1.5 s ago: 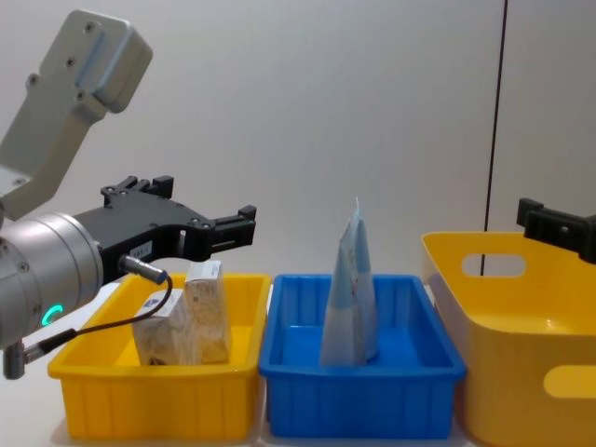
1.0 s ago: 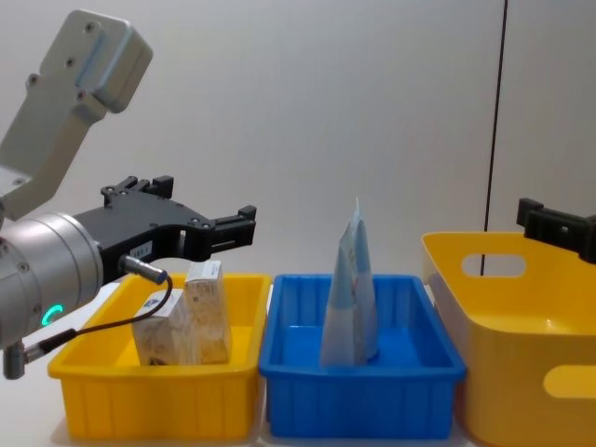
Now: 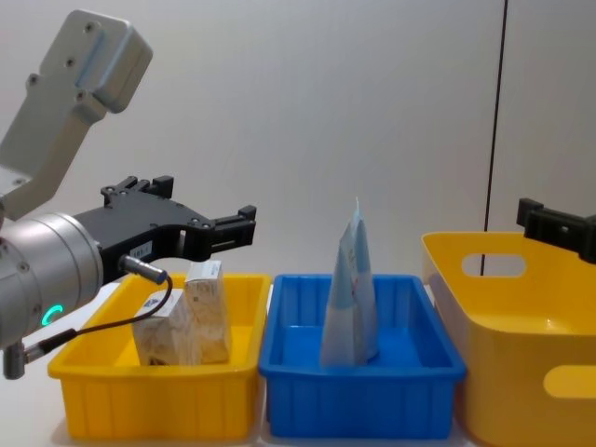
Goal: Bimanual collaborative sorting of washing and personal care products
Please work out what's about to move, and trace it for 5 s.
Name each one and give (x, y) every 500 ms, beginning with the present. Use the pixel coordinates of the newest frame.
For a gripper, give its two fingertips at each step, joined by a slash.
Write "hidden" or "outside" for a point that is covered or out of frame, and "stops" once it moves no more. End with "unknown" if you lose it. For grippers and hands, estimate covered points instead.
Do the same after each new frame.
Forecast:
left gripper: (248, 223)/(165, 188) (248, 224)/(165, 188) (248, 224)/(165, 189) (246, 238)/(163, 205) (243, 262)/(160, 233) (223, 281)/(139, 256) (210, 310)/(124, 289) (204, 330)/(119, 313) (197, 333)/(113, 318) (198, 335)/(115, 322) (206, 334)/(127, 321)

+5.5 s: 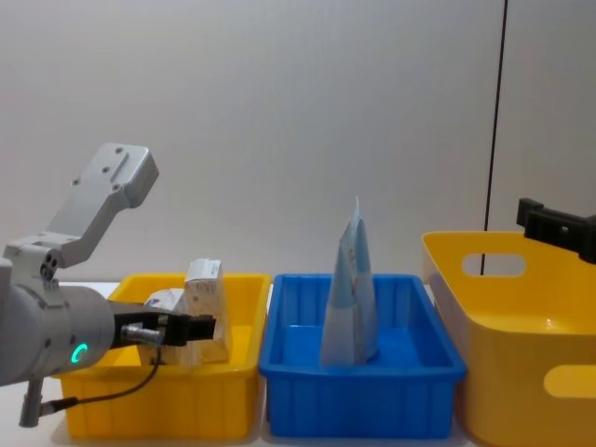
white leaf-patterned box: (169, 338) (175, 336) (175, 334) (189, 302) (199, 245) (216, 204) (253, 218) (297, 272) (337, 333) (369, 367) (383, 371)
left gripper: (208, 327)/(133, 315) (195, 322)/(160, 316) (193, 321)/(158, 315) (200, 282)/(166, 274) (206, 216)/(172, 205) (221, 173)/(187, 155) (256, 185)/(222, 158) (298, 236)/(268, 200) (339, 294)/(312, 250) (372, 326)/(347, 278) (388, 330)/(362, 281)

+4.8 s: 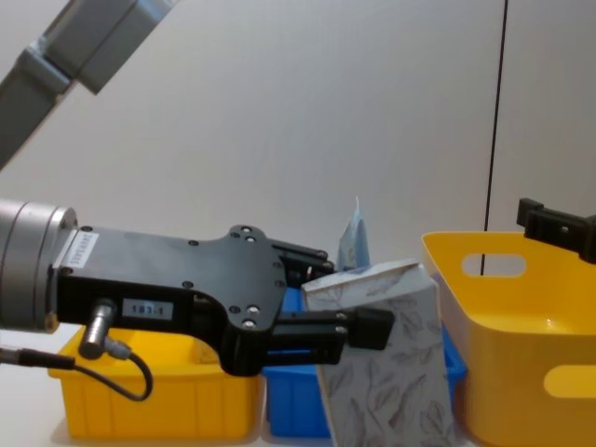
right gripper: (525, 212)/(594, 202) (522, 210)/(594, 200) (519, 207)/(594, 198) (525, 204)/(594, 191) (541, 225)/(589, 202) (561, 303)/(576, 250) (559, 422)/(548, 333) (526, 445)/(517, 359) (496, 445)/(496, 356) (470, 412)/(474, 324) (446, 377)/(452, 303)

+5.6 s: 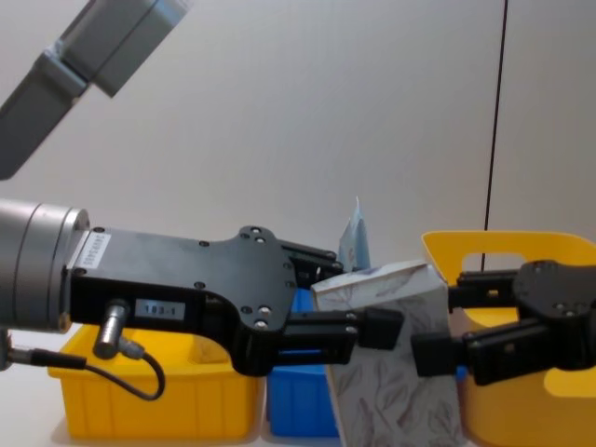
white leaf-patterned box: (391, 372) (391, 372) (391, 372) (391, 372) (391, 372) (391, 372) (390, 373) (386, 372) (394, 374) (406, 384) (426, 394)
left gripper: (397, 330)/(370, 282) (397, 330)/(370, 282) (397, 330)/(370, 282) (397, 330)/(370, 282) (397, 330)/(370, 282) (397, 330)/(370, 282) (397, 331)/(370, 283) (399, 333)/(371, 279) (400, 347)/(368, 267) (397, 335)/(362, 243) (383, 266)/(347, 186)
right gripper: (420, 355)/(426, 297) (435, 399)/(432, 332) (401, 374)/(403, 303) (385, 374)/(387, 300) (386, 392)/(389, 314) (382, 393)/(386, 319) (381, 376)/(386, 334) (378, 375)/(384, 333) (387, 376)/(392, 335) (400, 389)/(404, 346) (419, 399)/(423, 358)

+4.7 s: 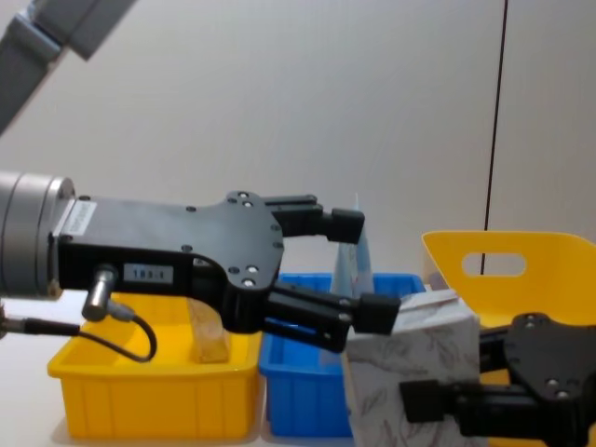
white leaf-patterned box: (414, 393) (433, 395) (471, 333) (525, 262) (569, 204) (589, 183) (594, 182) (594, 200) (594, 224) (594, 274) (594, 354)
left gripper: (392, 315)/(358, 226) (376, 234)/(340, 159) (348, 163)/(300, 106) (313, 151)/(253, 113) (292, 155)/(227, 127) (285, 157)/(219, 132) (282, 159)/(215, 134) stops
right gripper: (408, 401)/(412, 357) (426, 398)/(431, 359) (462, 334)/(470, 307) (515, 259)/(530, 242) (559, 196)/(579, 187) (582, 175)/(594, 169) (594, 177)/(594, 172) (589, 193)/(594, 188) (579, 216)/(594, 210) (571, 230)/(594, 223) (560, 235)/(594, 225)

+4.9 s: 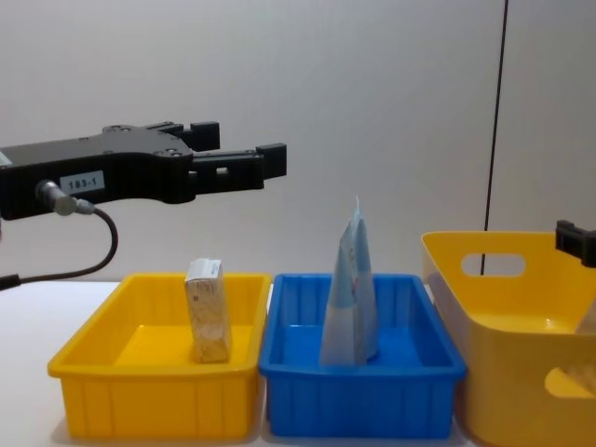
right gripper: (562, 235)/(594, 224) (551, 238)/(594, 226) (551, 239)/(594, 227) (534, 240)/(594, 229) (494, 236)/(566, 225) (428, 226)/(502, 214) (380, 239)/(452, 223) (358, 241)/(429, 223) (335, 259)/(410, 236) (324, 268)/(397, 245) (316, 257)/(387, 236)

